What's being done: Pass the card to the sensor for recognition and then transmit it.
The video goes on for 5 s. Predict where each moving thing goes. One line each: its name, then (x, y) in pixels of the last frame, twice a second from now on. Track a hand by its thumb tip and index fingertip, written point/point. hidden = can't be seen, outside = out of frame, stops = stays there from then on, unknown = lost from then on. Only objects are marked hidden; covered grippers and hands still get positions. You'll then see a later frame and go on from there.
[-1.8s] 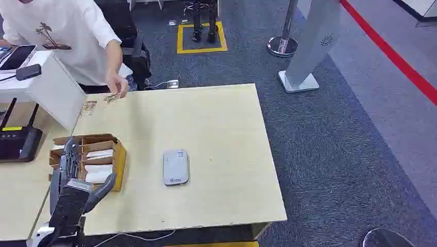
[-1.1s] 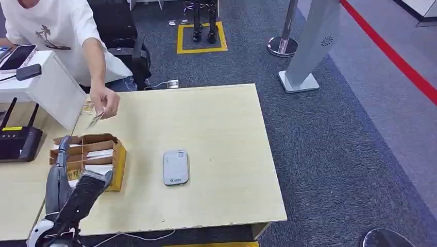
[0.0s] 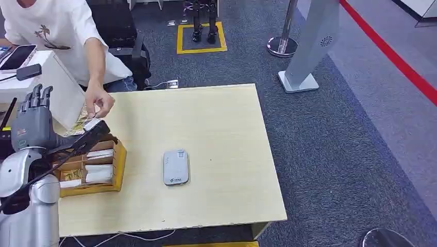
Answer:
yellow printed card: (80, 124) (81, 122) (79, 121) (94, 125) (127, 131) (155, 140) (167, 154) (174, 166) (176, 171) (172, 162) (136, 124)
gray robot hand: (82, 137)/(51, 87) (80, 131)/(67, 102) (75, 126)/(71, 115) (90, 129)/(87, 122) (123, 134)/(122, 127) (151, 143)/(151, 137) (164, 158)/(164, 151) (171, 170)/(171, 163) (174, 174)/(175, 168) (167, 165)/(169, 159) (130, 129)/(132, 122)
human hand: (91, 116)/(97, 117) (93, 116)/(98, 118) (92, 115)/(92, 121) (91, 95)/(94, 97) (87, 99)/(90, 104) (84, 105)/(86, 112) (84, 104)/(85, 112) (84, 104)/(85, 112) (85, 102)/(85, 111) (84, 99)/(84, 109) (96, 94)/(97, 104)

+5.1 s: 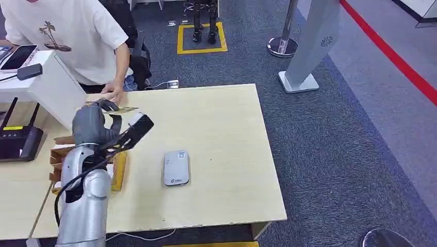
yellow printed card: (121, 110) (20, 75) (14, 81) (54, 87) (81, 94) (87, 105) stops
gray robot hand: (116, 116)/(118, 108) (20, 80)/(16, 73) (9, 91)/(4, 85) (21, 107)/(1, 94) (43, 121)/(19, 96) (80, 133)/(66, 89) (90, 174)/(81, 126) (93, 202)/(88, 153) (93, 217)/(88, 167) (90, 233)/(84, 182) (94, 224)/(88, 175)
human hand: (102, 92)/(102, 102) (46, 53)/(66, 79) (21, 76)/(21, 82) (55, 80)/(60, 86) (79, 87)/(86, 93) (84, 99)/(87, 105) (81, 104)/(82, 112) (80, 107)/(81, 115) (82, 105)/(82, 113) (84, 101)/(84, 110) (84, 101)/(84, 110)

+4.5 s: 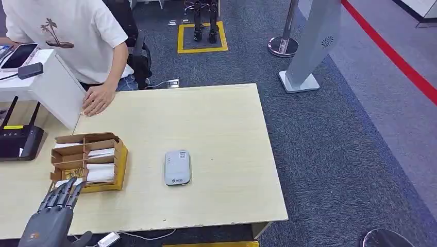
gray robot hand: (90, 233)/(84, 182) (94, 224)/(88, 175) (98, 214)/(92, 169) (94, 212)/(87, 167) (84, 212)/(75, 167) (89, 199)/(79, 156) (96, 195)/(87, 153) (97, 199)/(90, 156) (97, 203)/(92, 160) (97, 207)/(92, 164) (90, 208)/(85, 165)

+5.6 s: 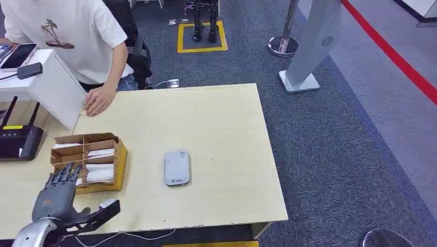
yellow-brown printed card: hidden hidden hidden hidden hidden (79, 159) (59, 151) (34, 142) (31, 122) (46, 106) hidden
gray robot hand: (88, 209)/(81, 166) (92, 203)/(83, 162) (94, 196)/(91, 166) (96, 187)/(96, 177) (101, 182)/(96, 177) (81, 163)/(82, 157) (57, 151)/(57, 143) (33, 142)/(30, 133) (30, 124)/(28, 114) (49, 113)/(47, 95) (64, 121)/(57, 80)
human hand: (85, 101)/(85, 110) (85, 101)/(85, 110) (85, 101)/(85, 110) (85, 101)/(85, 110) (85, 101)/(85, 110) (90, 99)/(91, 109) (69, 114)/(78, 121) (42, 133)/(59, 135) (45, 117)/(52, 122) (66, 100)/(72, 105) (85, 95)/(91, 98)

